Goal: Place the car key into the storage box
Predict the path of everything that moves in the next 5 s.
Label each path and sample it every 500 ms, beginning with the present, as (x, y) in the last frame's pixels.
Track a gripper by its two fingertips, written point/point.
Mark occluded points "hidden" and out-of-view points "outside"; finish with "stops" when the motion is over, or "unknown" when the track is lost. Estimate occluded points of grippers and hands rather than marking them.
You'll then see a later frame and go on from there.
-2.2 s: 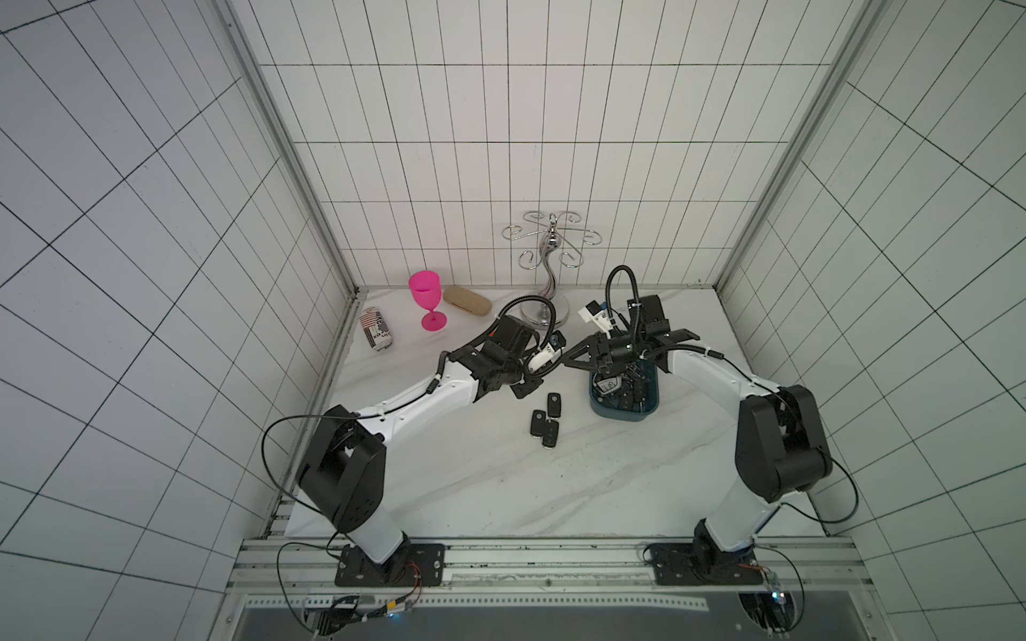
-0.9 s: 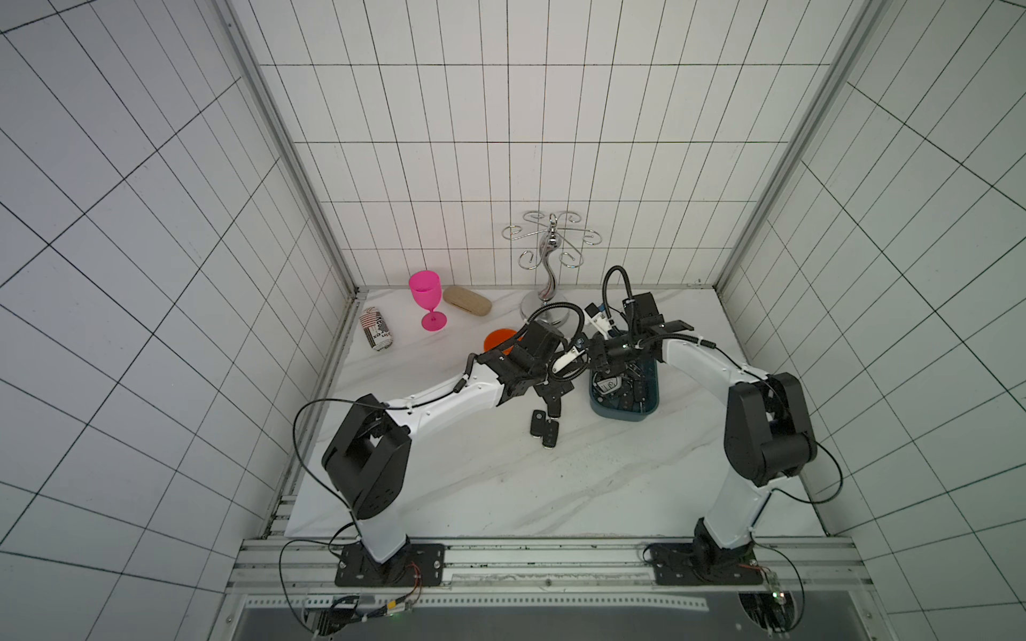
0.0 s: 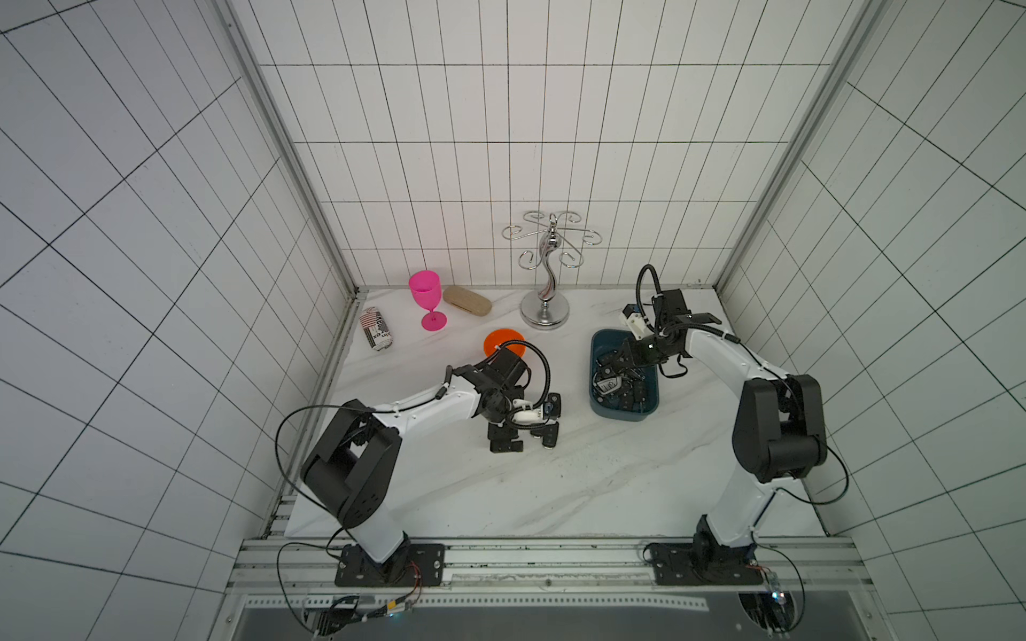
black car key: (537, 421) (537, 421) (537, 421) (537, 423) (543, 417) (558, 397) (577, 375) (591, 381) (601, 385) stops
robot's left gripper: (520, 410)/(519, 449) (531, 408)/(525, 446) (538, 411)/(531, 446) (544, 411)/(539, 438) (543, 408)/(540, 435) (555, 366)/(558, 395) (563, 340)/(570, 368) (577, 348)/(584, 376) (583, 350)/(589, 379) (564, 341)/(576, 379) (464, 354)/(491, 379)
robot's right gripper: (616, 361)/(621, 361) (616, 363)/(621, 363) (615, 365)/(620, 364) (614, 365)/(621, 364) (610, 364)/(621, 363) (590, 360)/(596, 362) (575, 364)/(581, 367) (572, 368)/(579, 370) (573, 367)/(576, 368) (609, 359)/(613, 360) (623, 365)/(630, 365)

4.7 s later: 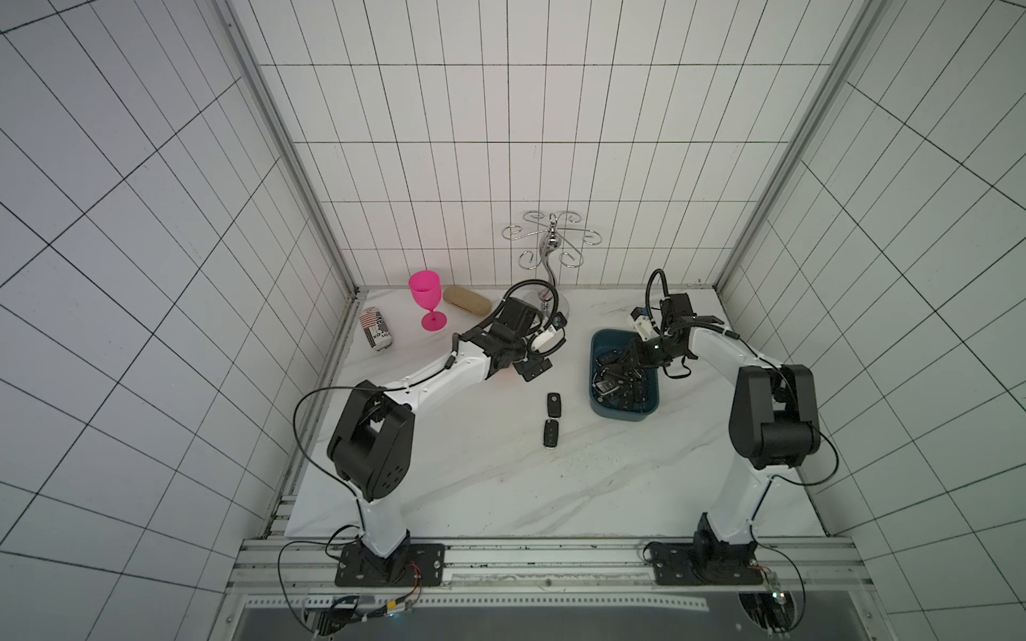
black car key: (553, 404) (553, 404) (553, 404) (553, 404) (553, 404) (554, 401) (562, 400) (568, 383) (593, 354) (622, 361) (623, 387)
robot's left gripper: (525, 330)/(545, 363) (444, 380)/(473, 405) (423, 399)/(455, 420) (417, 394)/(450, 412) (411, 395)/(445, 411) stops
robot's right gripper: (620, 363)/(626, 363) (616, 366)/(629, 365) (606, 357)/(622, 350) (570, 406)/(582, 392) (548, 411)/(561, 396) (546, 403)/(560, 390) (556, 404)/(570, 389) (564, 395)/(571, 387) (585, 330)/(595, 320) (619, 355)/(629, 348) (623, 382)/(633, 377)

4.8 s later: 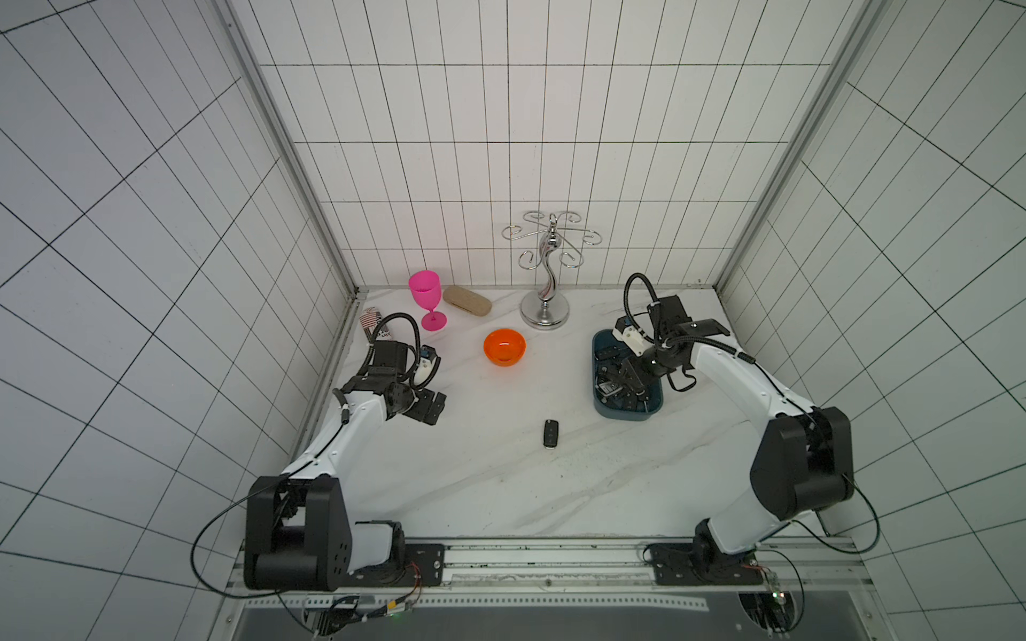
robot's right gripper: (622, 378)/(632, 373) (616, 394)/(626, 390) (612, 389)/(626, 383) (606, 371)/(633, 345) (590, 444)/(593, 408) (574, 452)/(573, 417) (555, 435)/(560, 401) (549, 440)/(554, 406) (551, 451)/(554, 416) stops

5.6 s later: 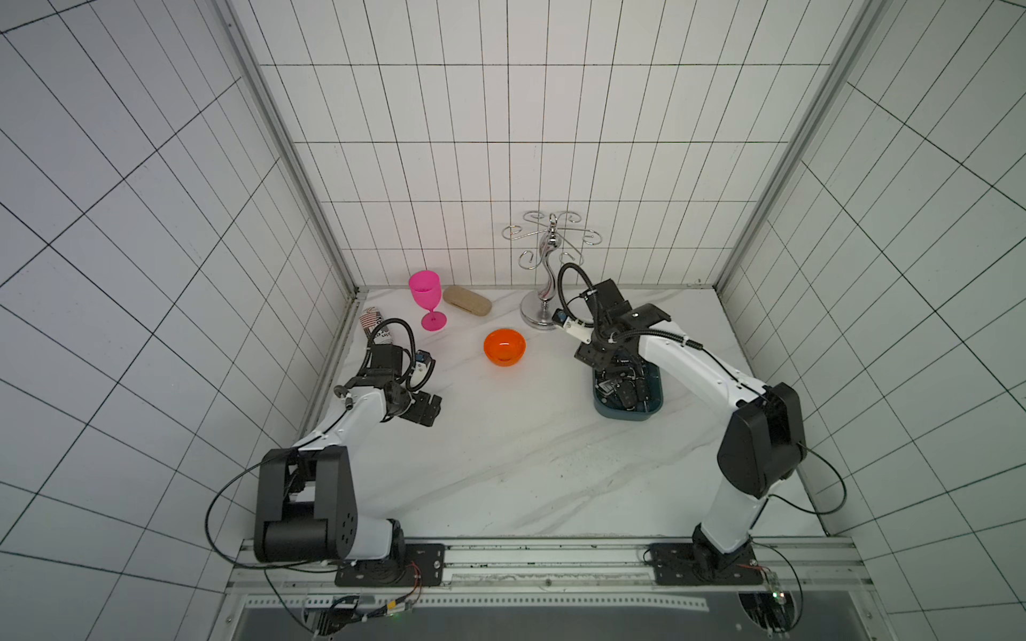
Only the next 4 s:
black car key: (588, 361) (603, 366) (617, 372) stops
robot's left gripper: (403, 400)/(437, 412) (403, 400)/(437, 412) (402, 400)/(437, 410) (391, 390)/(427, 396) (362, 360)/(402, 355) (375, 386)/(412, 375) (375, 365)/(413, 353) stops
robot's right gripper: (584, 358)/(596, 333) (613, 369)/(631, 352) (609, 379)/(630, 364) (606, 379)/(632, 361) (637, 341)/(677, 329) (662, 349)/(705, 348) (655, 375)/(694, 379) stops

